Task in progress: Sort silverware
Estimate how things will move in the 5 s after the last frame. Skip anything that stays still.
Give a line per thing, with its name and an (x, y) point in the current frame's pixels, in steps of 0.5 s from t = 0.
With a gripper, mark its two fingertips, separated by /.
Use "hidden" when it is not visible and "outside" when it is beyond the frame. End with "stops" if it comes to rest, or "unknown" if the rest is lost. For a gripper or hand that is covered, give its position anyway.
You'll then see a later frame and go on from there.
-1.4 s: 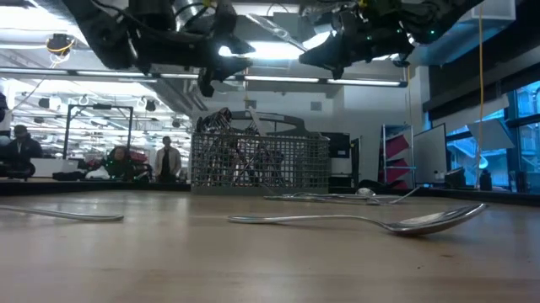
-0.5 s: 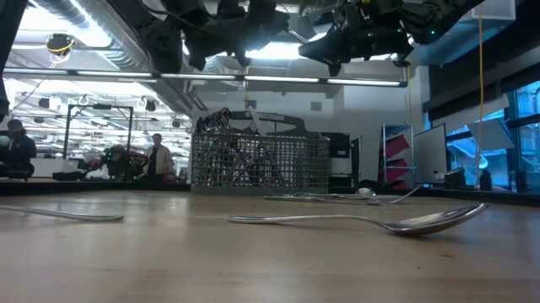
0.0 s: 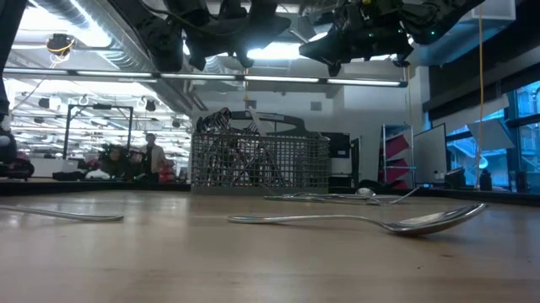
silver table knife: (285, 28) (282, 58) (278, 89) (275, 120) (273, 126) (271, 133) (270, 139) stops
robot's left gripper: (287, 22)/(287, 21) (284, 28)/(284, 28) (278, 62)/(278, 62) (275, 96)/(275, 96) (271, 111)/(275, 109) (268, 92)/(274, 88) (263, 42)/(267, 35) (268, 28)/(269, 15) (258, 14)/outside (250, 24)/(249, 6) (249, 28)/(249, 11)
robot's right gripper: (298, 50)/(298, 50) (299, 50)/(298, 57) (324, 58)/(327, 65) (348, 93)/(351, 100) (351, 87)/(352, 98) (349, 71)/(345, 84) (350, 60)/(346, 78) (368, 86)/(359, 109) (357, 129)/(350, 148) (352, 187)/(346, 194) (358, 221)/(351, 222)

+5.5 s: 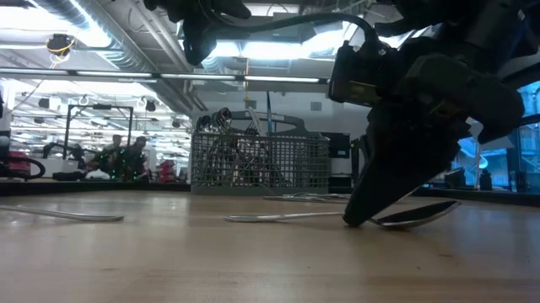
large silver spoon: (343, 215) (343, 215) (339, 157) (275, 88) (248, 83) (245, 91) (242, 91) (236, 89) (230, 88) (226, 88) (222, 90)
robot's left gripper: (247, 33)/(247, 17) (239, 45)/(239, 28) (228, 57)/(228, 42) (188, 61)/(190, 51) (178, 79)/(181, 69) (203, 71)/(208, 66) (220, 93)/(225, 92) (224, 95)/(228, 93) (227, 94)/(231, 91) stops
robot's right gripper: (351, 227)/(350, 227) (348, 222)/(348, 222) (349, 159)/(348, 158) (282, 90)/(282, 90) (259, 81)/(259, 81) (254, 89)/(253, 88) (251, 85)/(250, 84) (247, 84)/(247, 84) (238, 83)/(238, 82) (234, 81)/(233, 80) (233, 77)/(230, 72)

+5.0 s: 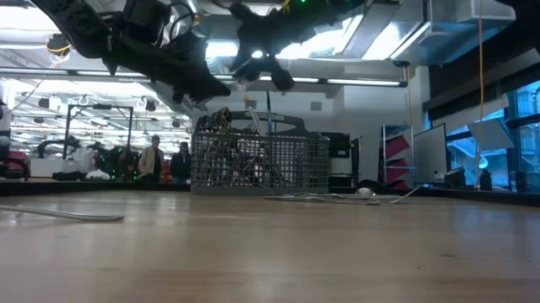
large silver spoon: (222, 90) (216, 95) (217, 95) (218, 96) (219, 96) (219, 96) (219, 98) (218, 103) (219, 125) (221, 144) (221, 148)
robot's left gripper: (230, 91)/(230, 91) (222, 97)/(222, 96) (230, 98)/(230, 98) (227, 99)/(227, 99) (228, 94)/(228, 94) (224, 96)/(224, 96) (227, 94)/(227, 94) (226, 103)/(226, 103) (222, 122)/(223, 121) (218, 124)/(224, 120) (209, 80)/(213, 73)
robot's right gripper: (233, 77)/(230, 72) (240, 76)/(238, 68) (247, 76)/(248, 72) (260, 85)/(264, 85) (244, 68)/(247, 69) (254, 68)/(257, 68) (245, 79)/(249, 79) (235, 74)/(237, 74) (228, 85)/(228, 85) (231, 87)/(232, 87) (245, 56)/(246, 56)

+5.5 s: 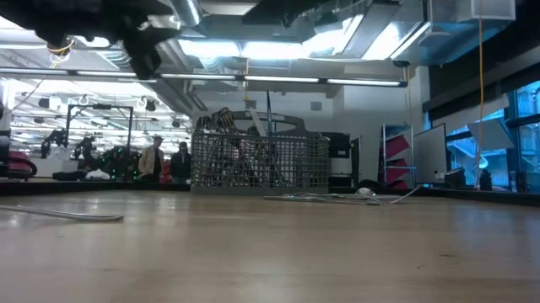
silver utensil with rounded handle: (30, 211) (30, 211) (30, 211) (30, 211) (30, 211) (33, 206) (40, 192) (167, 89) (219, 63) (230, 91) (236, 118)
robot's left gripper: (179, 33)/(172, 14) (51, 45)/(39, 19) outside outside outside outside (18, 196)/(17, 196) (164, 90)/(164, 90) (214, 60)/(214, 60) (223, 84)/(223, 85) (233, 106)/(232, 107)
robot's right gripper: (242, 20)/(243, 21) outside outside outside outside (267, 2)/(266, 4) outside/(271, 1) outside (324, 32)/(324, 34) (330, 84)/(330, 86) (336, 106)/(336, 107)

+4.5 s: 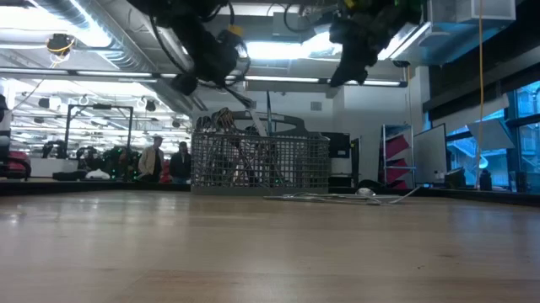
silver utensil with rounded handle: (230, 91) (236, 118) (240, 147) stops
robot's left gripper: (223, 84)/(223, 85) (233, 106)/(232, 107) (240, 105)/(235, 109) (234, 77)/(233, 83) (235, 101)/(234, 100) (203, 137)/(202, 136) stops
robot's right gripper: (330, 84)/(330, 86) (336, 106)/(336, 107) (334, 105)/(333, 106) (339, 107)/(339, 109) (337, 131)/(338, 132) (349, 172)/(350, 174) (356, 197)/(357, 197) stops

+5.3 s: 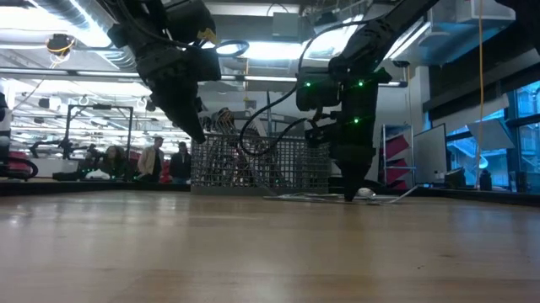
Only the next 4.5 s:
silver fork: (358, 197) (358, 197) (353, 192) (356, 187) (344, 152) (300, 85) (270, 93) (257, 99) stops
robot's left gripper: (202, 140)/(202, 139) (203, 140)/(202, 138) (203, 140)/(202, 138) (203, 140)/(202, 138) (199, 119)/(199, 117) (187, 111)/(188, 107) (191, 109)/(191, 106) (189, 110)/(190, 107) (190, 110)/(190, 107) (213, 72)/(214, 69)
robot's right gripper: (350, 205)/(351, 202) (352, 207)/(352, 206) (342, 192)/(342, 192) (347, 190)/(347, 190) (355, 158)/(355, 158) (300, 86)/(300, 86) (266, 88)/(266, 88) (263, 98)/(262, 98) (253, 103)/(251, 102) (257, 103)/(256, 102)

